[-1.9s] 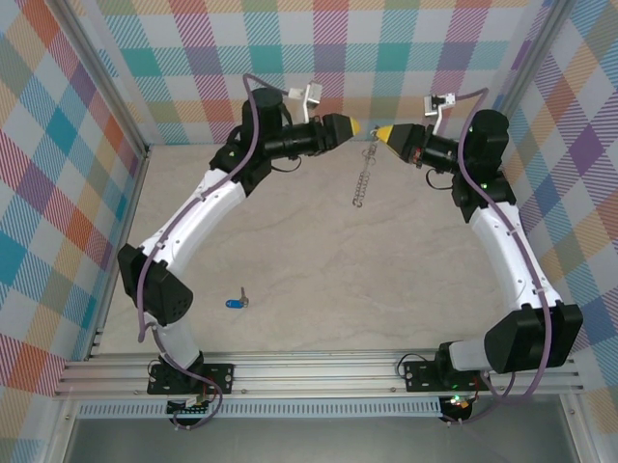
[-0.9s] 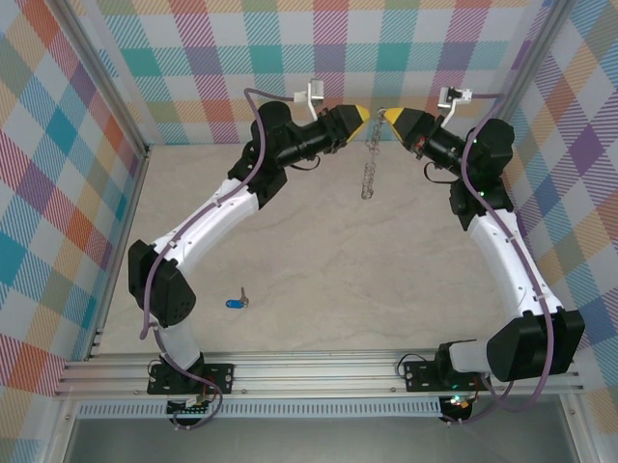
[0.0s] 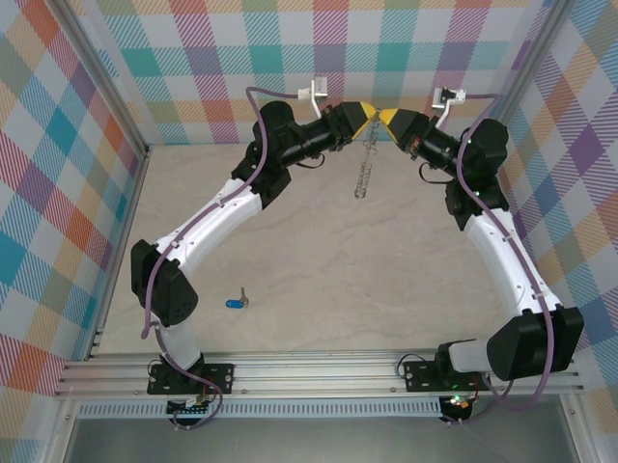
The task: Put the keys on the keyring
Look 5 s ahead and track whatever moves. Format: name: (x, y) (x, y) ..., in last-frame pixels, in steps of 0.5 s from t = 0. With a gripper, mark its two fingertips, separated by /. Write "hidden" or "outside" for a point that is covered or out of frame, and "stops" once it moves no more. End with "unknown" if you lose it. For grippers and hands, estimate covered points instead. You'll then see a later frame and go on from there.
large metal keyring with small rings: (368, 155) (364, 156) (363, 157) (362, 157) (362, 161) (370, 166) (370, 170) (368, 171) (367, 171) (370, 173) (365, 154)
robot's left gripper: (372, 115)/(375, 110) (373, 114)/(374, 112) (373, 116)/(373, 115) (373, 117)/(373, 117) (376, 122)/(376, 122) (376, 127)/(376, 127) (376, 127)/(376, 127) (376, 127)/(376, 127) (376, 128)/(376, 128) (373, 125)/(375, 124) (354, 106)/(359, 103)
robot's right gripper: (381, 114)/(381, 114) (378, 114)/(378, 115) (377, 114)/(378, 118) (390, 121)/(391, 126) (389, 127)/(390, 131) (391, 127)/(391, 130) (389, 126)/(389, 128) (385, 127)/(385, 129) (382, 128)/(382, 130) (379, 128)/(379, 128) (387, 110)/(387, 110)

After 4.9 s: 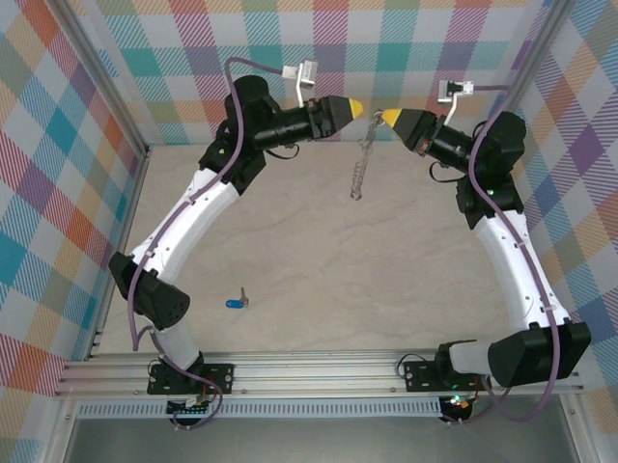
large metal keyring with small rings: (365, 157) (367, 143) (372, 142) (373, 143) (373, 142) (385, 151) (374, 159) (371, 161) (372, 154) (373, 145) (374, 136)
robot's left gripper: (354, 110)/(361, 107) (365, 100)/(367, 97) (374, 103)/(376, 100) (380, 98)/(382, 96) (381, 97)/(381, 97) (381, 108)/(381, 108) (383, 118)/(383, 118) (383, 120)/(383, 120) (382, 120)/(382, 120) (381, 120)/(381, 120) (364, 101)/(368, 98)
robot's right gripper: (385, 114)/(385, 114) (388, 97)/(388, 97) (388, 94)/(388, 94) (388, 94)/(388, 94) (388, 94)/(388, 94) (411, 99)/(411, 106) (404, 117)/(404, 120) (392, 120)/(392, 123) (387, 121)/(386, 123) (384, 122)/(384, 122) (391, 107)/(391, 107)

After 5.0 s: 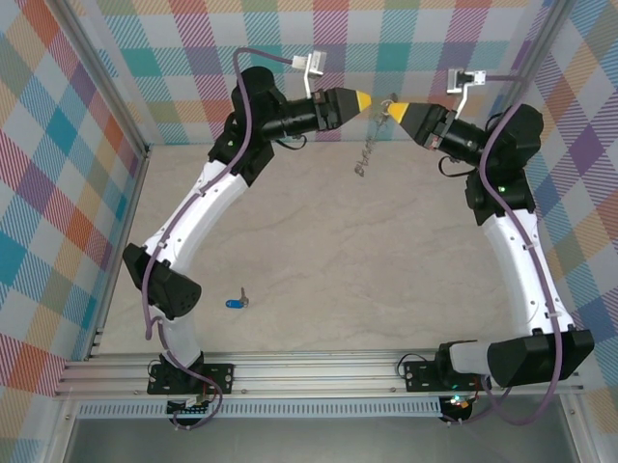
large metal keyring with small rings: (374, 136) (386, 127) (378, 134) (379, 139) (384, 136) (384, 131) (378, 136) (377, 137) (385, 143) (396, 155) (388, 157)
robot's left gripper: (364, 101)/(368, 99) (379, 90)/(380, 88) (385, 90)/(386, 88) (383, 91)/(386, 87) (378, 92)/(381, 87) (378, 85)/(380, 81) (383, 86)/(385, 82) (384, 87)/(385, 85) (385, 88)/(385, 88) (392, 104)/(392, 104) (385, 110)/(385, 110)
robot's right gripper: (391, 108)/(391, 108) (398, 91)/(398, 91) (396, 89)/(396, 89) (396, 88)/(396, 88) (396, 90)/(396, 90) (394, 92)/(394, 92) (391, 92)/(391, 92) (389, 92)/(389, 92) (389, 92)/(389, 92) (410, 95)/(410, 101) (403, 110)/(403, 113)

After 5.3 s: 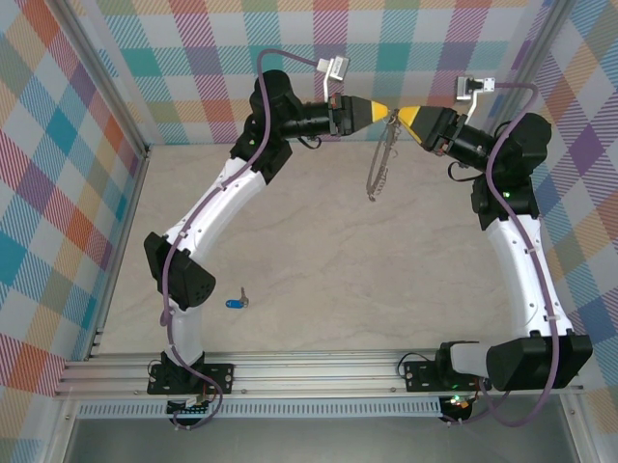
large metal keyring with small rings: (383, 157) (379, 158) (375, 158) (377, 154) (380, 149) (381, 147) (379, 147) (377, 151) (369, 154) (333, 149) (296, 143)
robot's left gripper: (386, 111)/(386, 111) (386, 111)/(386, 111) (387, 110)/(387, 109) (369, 108)/(373, 102) (380, 106)/(382, 101) (384, 107)/(386, 103) (385, 108)/(386, 105) (385, 107)/(385, 107) (379, 113)/(379, 113) (324, 113)/(324, 113) (291, 109)/(291, 109)
robot's right gripper: (402, 112)/(401, 115) (394, 114)/(394, 116) (394, 114)/(394, 114) (397, 111)/(397, 111) (397, 104)/(397, 104) (395, 103)/(395, 103) (391, 104)/(391, 104) (391, 103)/(391, 104) (391, 111)/(392, 121) (361, 190)/(367, 202) (310, 263)/(323, 267)

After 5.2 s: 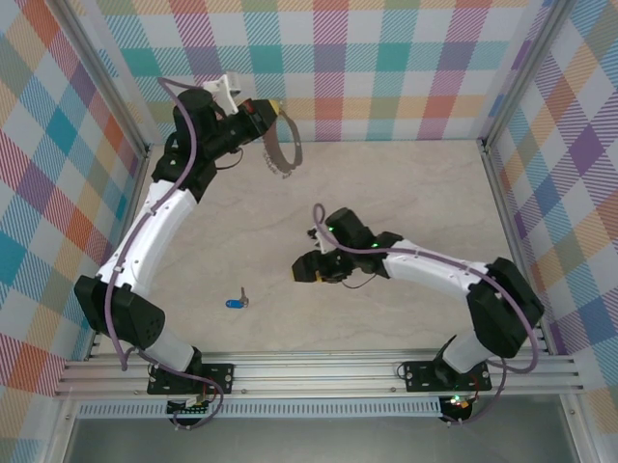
large metal keyring with small rings: (282, 141) (263, 138) (255, 137) (254, 141) (255, 143) (255, 138) (258, 137) (262, 144) (270, 153) (271, 159) (270, 163)
key with blue tag: (238, 301) (238, 301) (238, 301) (238, 301) (238, 301) (243, 300) (269, 295) (308, 277) stops
robot's left gripper: (275, 106)/(275, 106) (245, 108)/(245, 108) (238, 106)/(238, 106) (238, 105)/(238, 105) (238, 106)/(238, 106) (237, 106)/(237, 105) (239, 106)/(239, 106) (249, 110)/(249, 110) (258, 123)/(258, 122) (259, 138)/(259, 138) (257, 137)/(257, 137)
robot's right gripper: (293, 278)/(307, 279) (253, 306)/(267, 300) (244, 309)/(258, 300) (237, 308)/(251, 298) (240, 307)/(248, 301) (245, 305)/(246, 305) (275, 283)/(275, 283) (315, 270)/(315, 270) (319, 267)/(319, 267) (316, 268)/(320, 268) (312, 269)/(321, 269)

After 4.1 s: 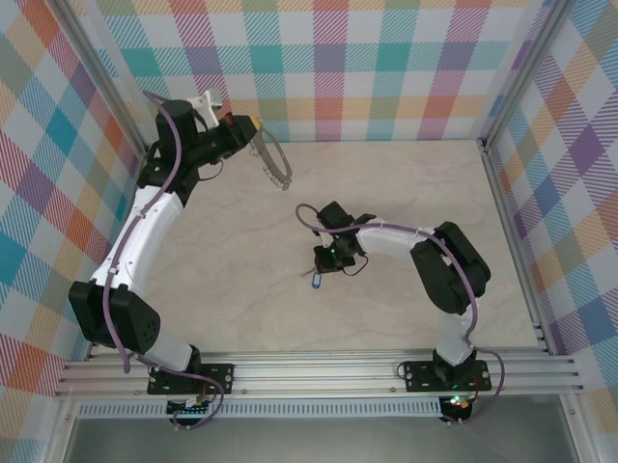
large metal keyring with small rings: (271, 155) (271, 159) (270, 164) (269, 167) (270, 166) (267, 164) (259, 162) (251, 160) (247, 160) (250, 161) (253, 161)
key with blue tag: (314, 277) (312, 276) (310, 275) (308, 275) (309, 278) (310, 281) (309, 282) (308, 283) (312, 276) (323, 256) (329, 252)
robot's left gripper: (258, 124)/(258, 123) (258, 138)/(258, 138) (257, 137)/(257, 137) (257, 137)/(257, 137) (257, 137)/(257, 137) (252, 136)/(253, 136) (231, 133)/(232, 133) (232, 134)/(232, 134) (232, 133)/(232, 133) (234, 130)/(234, 130) (240, 128)/(240, 128)
robot's right gripper: (320, 270)/(320, 270) (315, 269)/(320, 268) (311, 270)/(320, 269) (310, 272)/(311, 271) (319, 269)/(319, 269) (304, 265)/(316, 263) (299, 271)/(309, 268) (300, 275)/(308, 272) (303, 275)/(303, 275) (327, 249)/(327, 249) (336, 245)/(336, 245)

